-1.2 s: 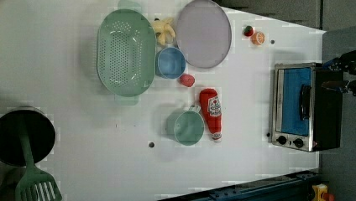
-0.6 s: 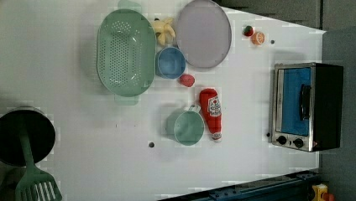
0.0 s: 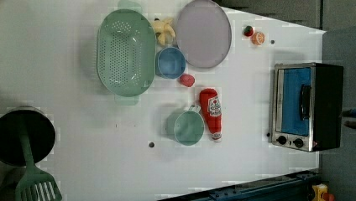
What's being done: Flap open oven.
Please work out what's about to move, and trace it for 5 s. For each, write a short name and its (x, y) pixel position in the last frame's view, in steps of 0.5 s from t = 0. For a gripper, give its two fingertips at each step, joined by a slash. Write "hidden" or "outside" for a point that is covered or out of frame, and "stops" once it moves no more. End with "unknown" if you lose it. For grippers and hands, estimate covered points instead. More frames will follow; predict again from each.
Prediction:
blue oven door with black handle: (295, 102) (295, 102) (295, 102) (295, 102) (295, 102) (295, 102) (295, 102) (291, 101) (283, 101) (268, 101) (264, 100)
robot gripper: (340, 114)/(343, 124) (327, 125)/(329, 130) (335, 120)/(336, 123) (332, 112)/(333, 114) (313, 107)/(314, 109) (304, 106)/(305, 108) (303, 104)/(304, 106) (294, 102)/(296, 104) (276, 100)/(279, 102) (257, 101)/(260, 103) (250, 100)/(254, 102)

